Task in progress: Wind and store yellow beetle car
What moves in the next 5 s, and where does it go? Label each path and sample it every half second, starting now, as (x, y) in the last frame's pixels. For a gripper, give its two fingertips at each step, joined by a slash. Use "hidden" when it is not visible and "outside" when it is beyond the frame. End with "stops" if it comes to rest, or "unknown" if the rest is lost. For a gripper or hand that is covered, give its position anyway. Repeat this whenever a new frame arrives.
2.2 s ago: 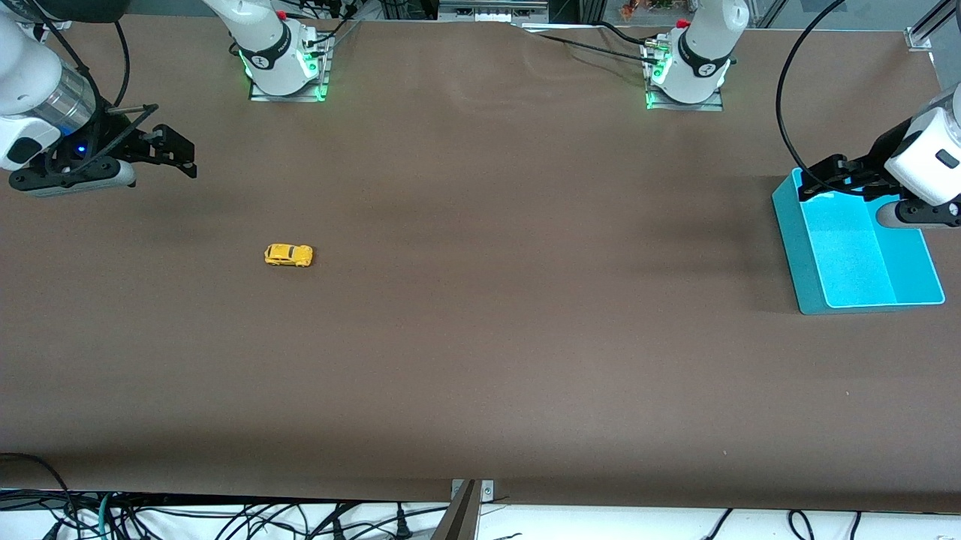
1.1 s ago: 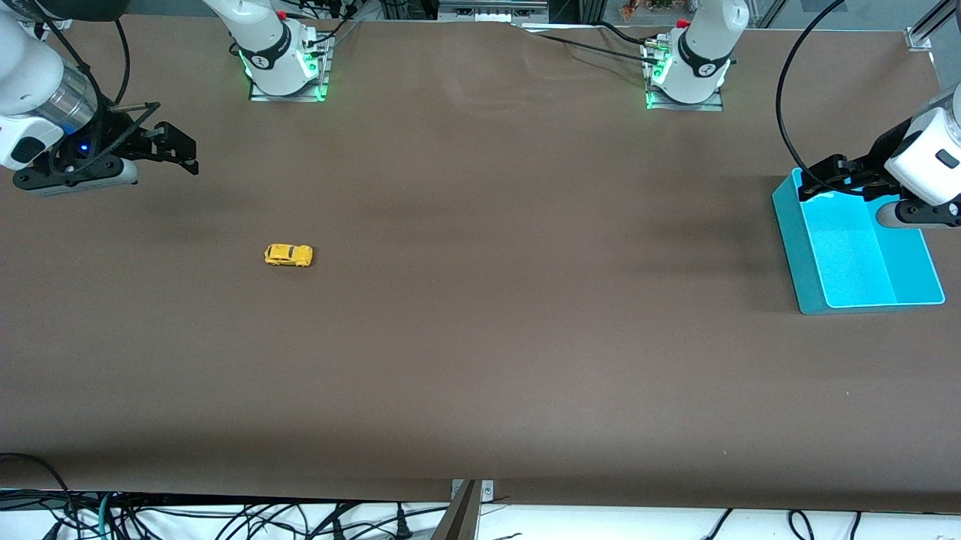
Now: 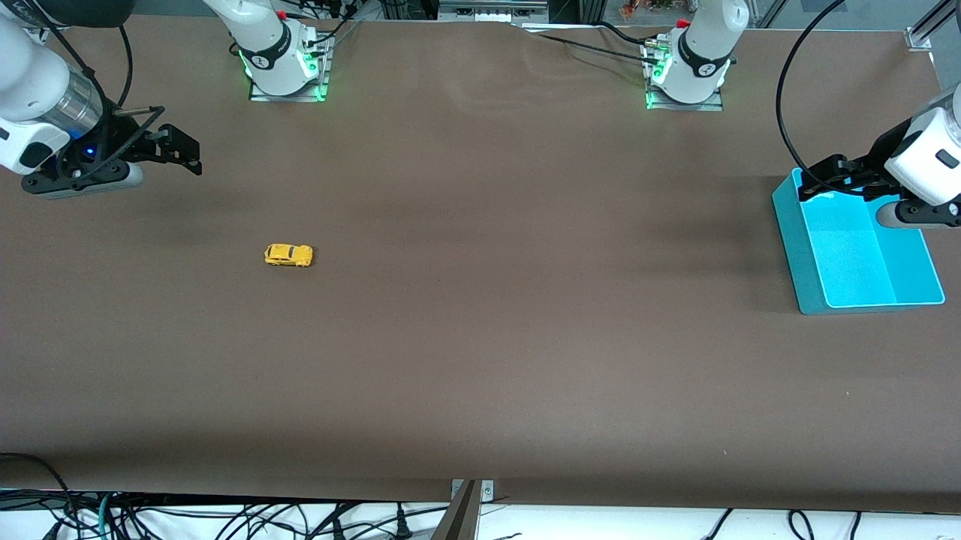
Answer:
robot's right gripper: (142, 179)/(197, 170) (145, 179)/(199, 170) (145, 179)/(200, 170) (146, 179)/(200, 170) (151, 184)/(204, 174) (152, 184)/(205, 175) (148, 184)/(202, 175) (148, 184)/(203, 175) (149, 184)/(203, 175) (152, 184)/(205, 175) (165, 195)/(216, 187)

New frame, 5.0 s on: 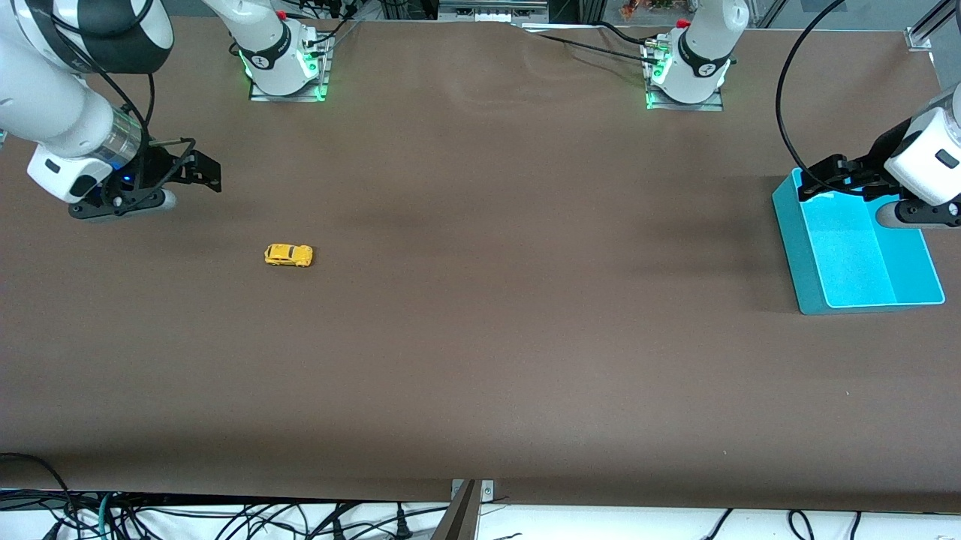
robot's right gripper: (165, 195)/(216, 187) (170, 199)/(221, 190) (170, 199)/(221, 190) (169, 199)/(219, 191) (160, 197)/(212, 188) (148, 186)/(203, 177) (162, 194)/(214, 184) (213, 236)/(253, 213) (251, 258)/(270, 222) (278, 263)/(290, 228) (286, 259)/(291, 244)

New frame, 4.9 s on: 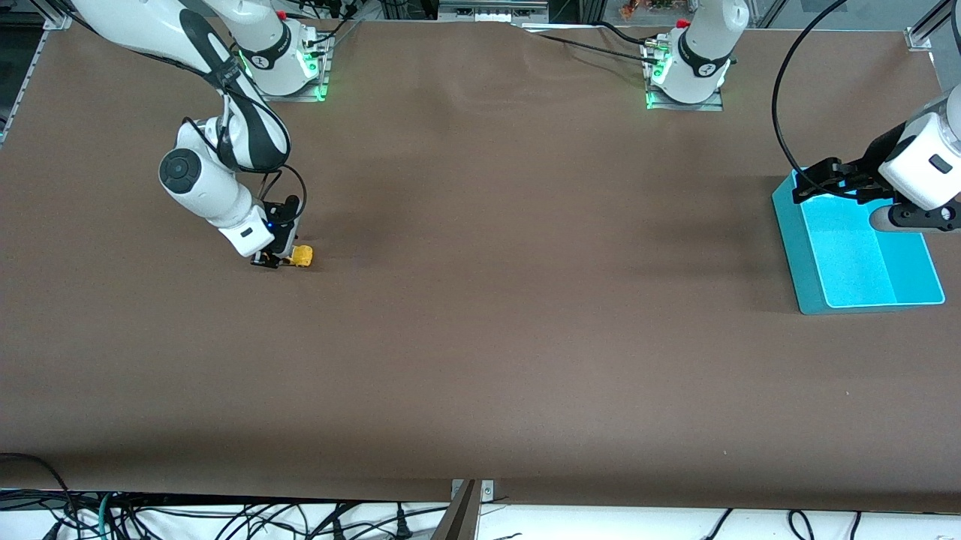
yellow beetle toy car: (288, 255) (295, 253) (297, 251) (275, 253) (223, 253) (210, 253) (274, 250) (432, 239) (591, 229) (692, 223) (751, 219)
robot's left gripper: (798, 196)/(855, 197) (798, 196)/(855, 197) (796, 196)/(853, 197) (794, 196)/(852, 198) (794, 196)/(852, 198) (793, 196)/(850, 198) (785, 194)/(841, 198) (769, 196)/(823, 201) (745, 180)/(794, 204) (744, 172)/(769, 213) (745, 195)/(756, 237)
robot's right gripper: (284, 262)/(292, 238) (293, 257)/(296, 243) (296, 256)/(297, 241) (272, 259)/(274, 245) (215, 259)/(218, 244) (206, 259)/(211, 240) (217, 278)/(221, 239) (184, 284)/(196, 241) (117, 251)/(152, 209) (92, 204)/(146, 177) (92, 184)/(149, 169)

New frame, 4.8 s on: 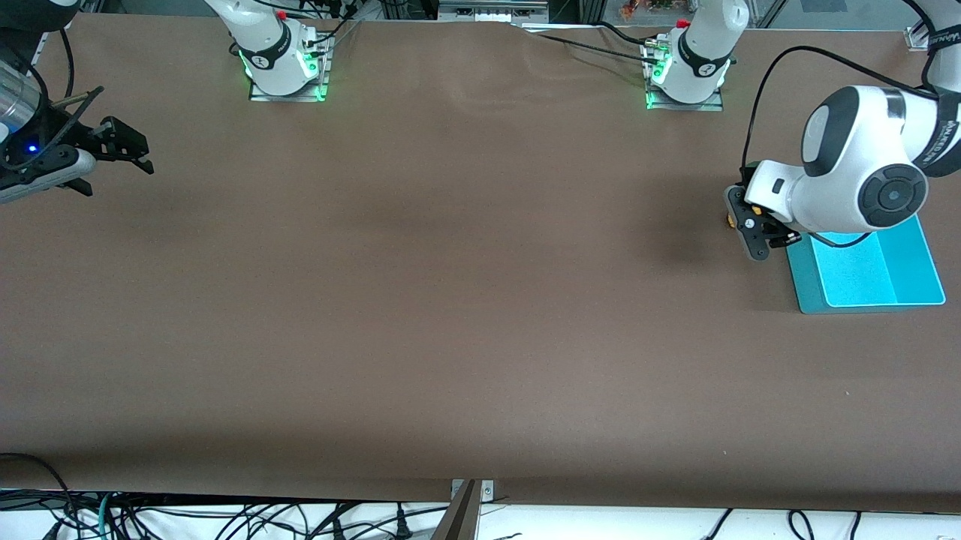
yellow beetle toy car: (751, 219) (751, 219) (751, 219) (751, 219) (751, 219) (752, 217) (755, 215) (759, 215) (787, 214) (834, 211) (842, 224)
robot's left gripper: (743, 185)/(759, 228) (757, 202)/(765, 243) (757, 202)/(762, 239) (745, 196)/(750, 232) (747, 195)/(753, 230) (746, 192)/(753, 225) (752, 203)/(755, 219) (758, 206)/(761, 221) (772, 206)/(775, 224) (845, 199)/(848, 217) (844, 217)/(848, 234)

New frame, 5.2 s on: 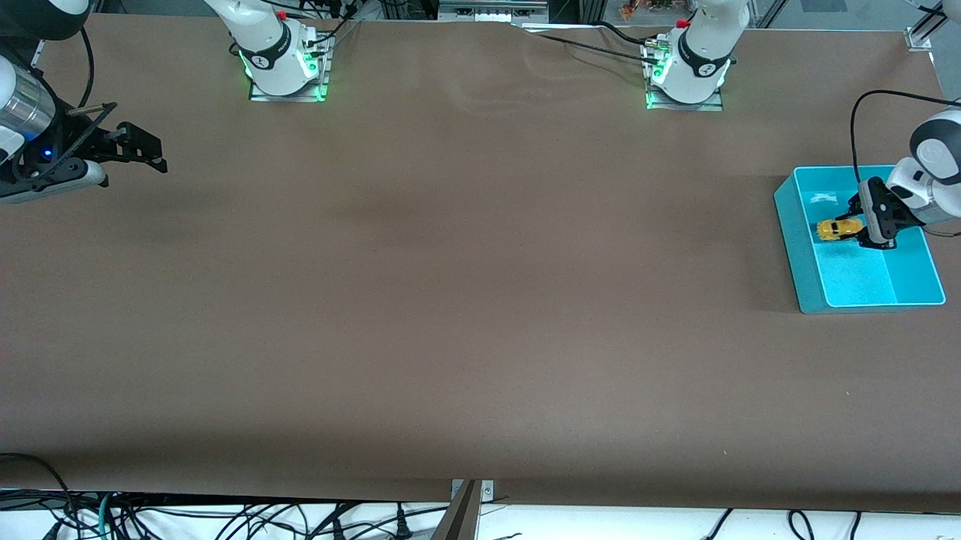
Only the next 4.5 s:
robot's left gripper: (839, 221)/(843, 238) (831, 230)/(835, 246) (832, 228)/(839, 254) (844, 213)/(853, 252) (820, 216)/(837, 255) (785, 234)/(811, 276) (799, 251)/(834, 299) (784, 251)/(838, 277) (782, 231)/(835, 236) (786, 215)/(837, 211)
robot's right gripper: (109, 181)/(163, 168) (110, 181)/(163, 168) (117, 182)/(171, 168) (114, 178)/(170, 168) (117, 173)/(173, 164) (122, 173)/(178, 164) (128, 174)/(184, 163) (128, 174)/(184, 163) (129, 173)/(185, 163) (136, 168)/(191, 157)

